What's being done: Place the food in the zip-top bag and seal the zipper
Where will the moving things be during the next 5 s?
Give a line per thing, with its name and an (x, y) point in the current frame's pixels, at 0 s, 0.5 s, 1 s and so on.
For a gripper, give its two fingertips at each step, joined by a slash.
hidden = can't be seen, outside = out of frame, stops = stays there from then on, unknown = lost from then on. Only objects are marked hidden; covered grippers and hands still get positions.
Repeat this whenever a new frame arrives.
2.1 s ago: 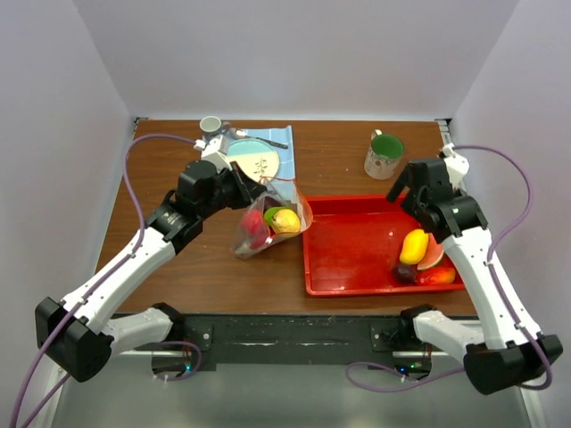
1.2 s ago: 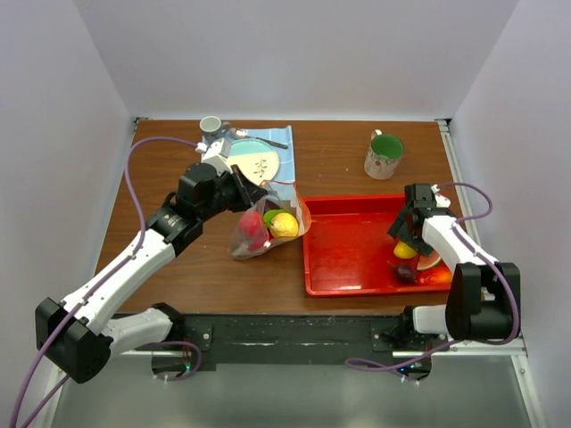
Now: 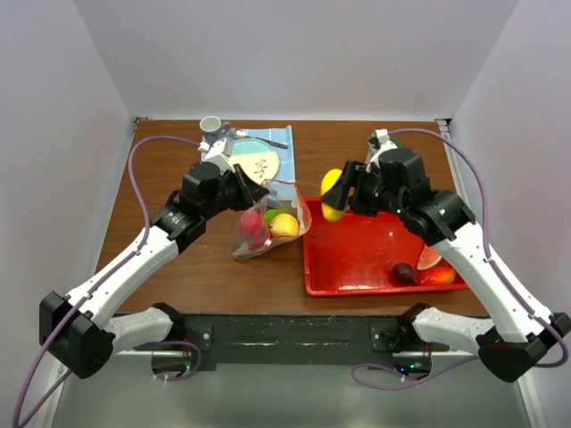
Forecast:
yellow mango: (333, 195) (284, 214) (269, 217) (255, 229) stops
dark purple plum: (404, 273) (404, 273) (404, 273) (404, 273) (404, 273) (400, 270) (395, 266) hidden hidden (290, 224) (289, 228)
robot's right gripper: (324, 199)/(343, 202) (276, 218)/(295, 220) (266, 203)/(296, 207) (363, 205)/(395, 218) (381, 257)/(411, 272) (388, 257)/(414, 277) (390, 258)/(404, 269) (370, 218)/(387, 227) (285, 202)/(305, 203) (281, 204)/(313, 203) (296, 214)/(309, 213)

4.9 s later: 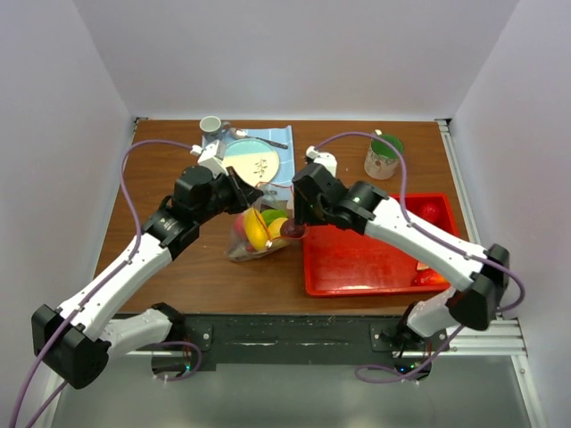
clear zip-top bag: (267, 224) (272, 206) (279, 204) (281, 202) (281, 202) (281, 202) (281, 202) (281, 202) (281, 202) (280, 203) (278, 206)
yellow mango: (255, 229) (265, 226) (270, 222) (271, 220) (271, 220) (270, 220) (270, 219) (269, 219) (269, 219) (267, 219) (262, 219)
dark purple plum: (292, 229) (271, 215) (286, 215) (287, 214) (287, 214) (288, 215) (288, 215) (289, 215) (289, 216) (286, 217) (279, 217)
round yellow lemon: (280, 232) (280, 204) (284, 200) (285, 199) (285, 199) (286, 199) (286, 199) (287, 199) (287, 200) (287, 201) (286, 204)
green fruit: (273, 218) (277, 195) (281, 192) (280, 192) (280, 192) (279, 192) (279, 193) (278, 194) stops
red apple: (244, 226) (282, 223) hidden hidden hidden hidden hidden hidden hidden hidden hidden
robot's left gripper: (261, 192)/(261, 192) (260, 196)/(260, 196) (256, 196)/(268, 197) (269, 233)/(279, 236) (285, 238)/(295, 242) (279, 240)/(289, 245) (281, 240)/(290, 245) (280, 238)/(292, 244) (277, 234)/(290, 239) (280, 235)/(288, 238) (275, 232)/(275, 232)
robot's right gripper: (297, 215)/(314, 214) (286, 178)/(286, 178) (291, 177)/(291, 177) (289, 173)/(289, 173) (290, 173)/(290, 173) (290, 173)/(290, 173) (289, 174)/(289, 174) (288, 176)/(288, 176) (289, 177)/(289, 177) stops

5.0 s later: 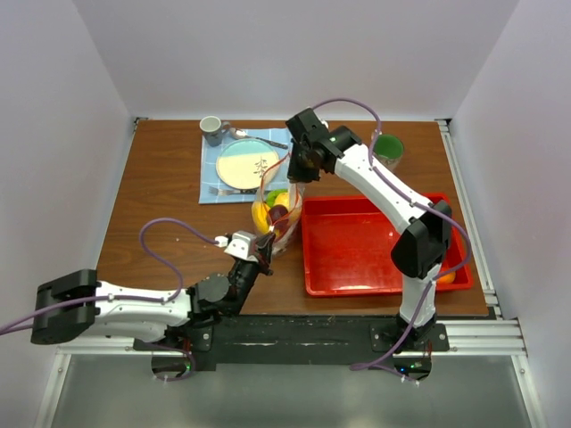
clear zip-top bag: (278, 206) (282, 207) (283, 206) (283, 205) (283, 205) (283, 205) (283, 205) (285, 204) (288, 201) (288, 198) (287, 196)
yellow mango: (262, 219) (265, 219) (266, 219) (268, 219) (269, 219) (269, 219) (269, 219) stops
dark purple plum: (278, 217) (285, 223) (288, 225) (289, 224) (289, 224) (289, 224) (290, 224) (294, 222) (299, 220) (297, 218) (293, 217)
round yellow lemon: (285, 204) (288, 206) (290, 206) (291, 205) (292, 205) (292, 205) (292, 205) (294, 204) (298, 202) (296, 202) (293, 201)
robot's left gripper: (274, 232)/(274, 232) (280, 239)/(280, 239) (287, 240)/(287, 240) (289, 239)/(289, 239) (291, 239)/(291, 239) (291, 239)/(291, 239) (291, 239)/(291, 239) (289, 236)/(289, 236) (288, 234)/(295, 238) (292, 228)/(301, 233) (292, 224)/(300, 228)
robot's right gripper: (293, 180)/(293, 180) (298, 174)/(316, 179) (286, 220)/(295, 222) (285, 236)/(298, 241) (285, 235)/(293, 239) (289, 232)/(294, 235) (290, 233)/(292, 234) (302, 220)/(304, 221) (304, 216)/(306, 217) (300, 218)/(302, 219) (295, 219)/(297, 221)

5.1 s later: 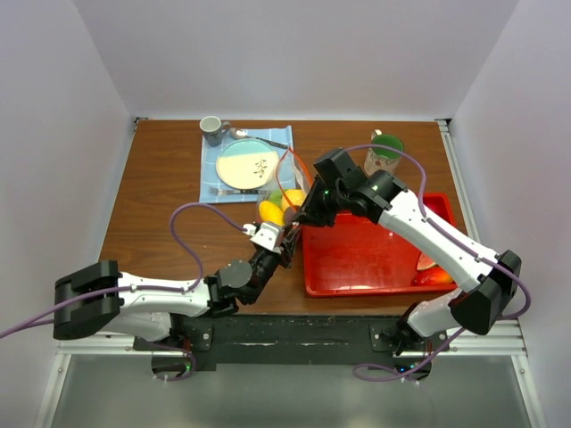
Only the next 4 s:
clear zip-top bag: (286, 196) (283, 199) (280, 206) (278, 212) (272, 212) (265, 213) (264, 213) (266, 208) (267, 207)
yellow mango: (272, 216) (270, 217) (266, 219) (261, 221) (255, 222) (251, 226) (256, 226) (257, 231) (257, 232)
dark purple plum: (293, 217) (289, 217) (284, 219) (277, 222) (267, 221) (261, 217) (268, 214) stops
round yellow lemon: (293, 201) (291, 202) (288, 205) (284, 209) (277, 210) (268, 204) (265, 198) (263, 203) (262, 204)
robot's left gripper: (293, 224)/(299, 227) (291, 226)/(291, 226) (281, 229)/(281, 229) (271, 231)/(271, 231) (257, 230)/(257, 230) (249, 227)/(249, 227) (258, 224)/(263, 227) (210, 202)/(243, 198) (226, 195)/(259, 194)
robot's right gripper: (295, 219)/(297, 220) (291, 217)/(293, 218) (291, 198)/(293, 199) (297, 167)/(299, 168) (295, 154)/(297, 155) (275, 150)/(277, 150) (265, 145)/(267, 146) (235, 153)/(265, 159) (307, 171)/(339, 174)

